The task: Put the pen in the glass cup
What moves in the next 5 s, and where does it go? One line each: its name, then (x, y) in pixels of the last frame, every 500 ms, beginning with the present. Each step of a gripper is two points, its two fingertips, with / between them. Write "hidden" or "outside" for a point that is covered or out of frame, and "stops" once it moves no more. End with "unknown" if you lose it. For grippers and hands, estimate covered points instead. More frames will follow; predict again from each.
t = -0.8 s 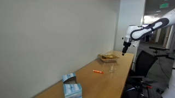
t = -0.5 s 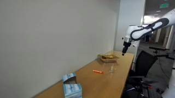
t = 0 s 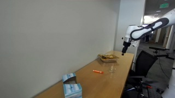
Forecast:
orange marker pen: (98, 72) (98, 72) (98, 72) (98, 72) (98, 72) (98, 72) (98, 72) (97, 68) (97, 64) (100, 62) (103, 59)
gripper: (124, 53)/(123, 55) (116, 53)/(115, 55) (106, 58)/(105, 61) (100, 64)/(99, 67) (98, 69)/(97, 72) (96, 70)/(95, 73) (96, 71)/(95, 72) (94, 68)/(94, 68) (95, 61)/(94, 62) (98, 60)/(98, 60) (101, 57)/(101, 57)

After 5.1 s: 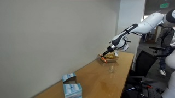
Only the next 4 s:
orange marker pen: (104, 59) (109, 58) (111, 56) (111, 58) (112, 61) (112, 65) stops
gripper: (102, 57)/(102, 57) (108, 56)/(108, 56) (110, 54)/(110, 54) (110, 55)/(109, 55) (110, 58)/(110, 58) (111, 58)/(110, 58) (115, 62)/(112, 62) (118, 65)/(113, 65) (118, 57)/(114, 59)

